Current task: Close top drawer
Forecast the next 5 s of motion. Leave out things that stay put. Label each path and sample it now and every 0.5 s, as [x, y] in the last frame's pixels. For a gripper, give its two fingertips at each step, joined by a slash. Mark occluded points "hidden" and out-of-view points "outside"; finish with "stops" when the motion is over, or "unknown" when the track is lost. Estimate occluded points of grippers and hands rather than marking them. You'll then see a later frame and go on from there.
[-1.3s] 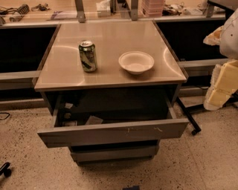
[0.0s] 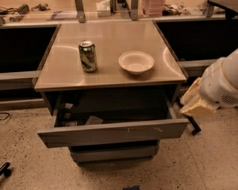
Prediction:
gray drawer with scratched front: [113, 118] [113, 118] [113, 118] [113, 118] [113, 118] [113, 118] [113, 118] [113, 118] [113, 113] [112, 107] [112, 101]
white robot gripper with yellow fingers: [181, 102]/[181, 111] [166, 126]/[166, 131] [155, 141]/[156, 145] [153, 149]/[154, 153] [149, 150]/[149, 153] [143, 145]/[143, 148] [141, 142]/[141, 145] [137, 139]/[137, 142] [134, 132]/[134, 135] [131, 123]/[131, 126] [128, 115]/[129, 118]

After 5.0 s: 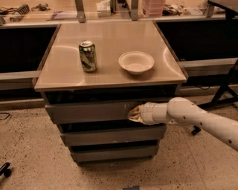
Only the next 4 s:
white robot gripper with yellow fingers: [128, 115]/[129, 118] [127, 116]/[128, 118] [132, 124]/[132, 128] [136, 133]/[136, 136] [135, 132]/[136, 136] [136, 125]/[137, 132] [141, 103]/[143, 123] [161, 54]/[162, 107] [178, 13]/[176, 86]

